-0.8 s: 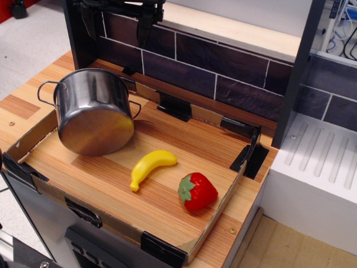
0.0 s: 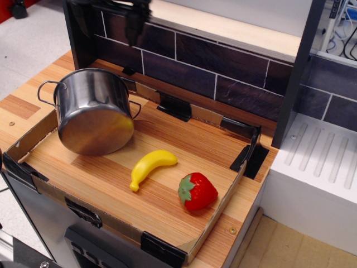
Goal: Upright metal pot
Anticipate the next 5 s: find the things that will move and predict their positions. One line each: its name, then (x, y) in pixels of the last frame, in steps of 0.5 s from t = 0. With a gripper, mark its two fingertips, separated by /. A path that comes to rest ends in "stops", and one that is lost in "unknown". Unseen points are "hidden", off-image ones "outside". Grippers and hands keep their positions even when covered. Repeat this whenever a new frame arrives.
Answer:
metal pot: (94, 112) (94, 112) (94, 112) (94, 112) (94, 112) (94, 112) (101, 95) (103, 83) (98, 78) (98, 90) (103, 102)
black robot gripper: (86, 35)/(132, 45) (88, 24)/(102, 35) (70, 31)/(60, 49) (69, 47)/(57, 64) (68, 62)/(56, 80) (71, 75)/(62, 90) (74, 84)/(70, 92) (77, 88)/(74, 94) (73, 85)/(70, 91) (73, 96)/(70, 102) (83, 112)/(81, 118)

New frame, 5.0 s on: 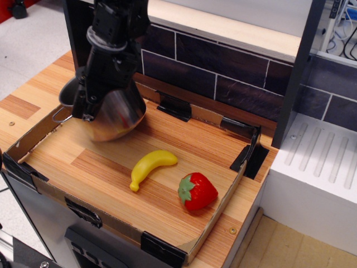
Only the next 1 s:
black robot gripper: (83, 112)/(81, 118) (95, 102)/(92, 112) (102, 70)/(99, 85)

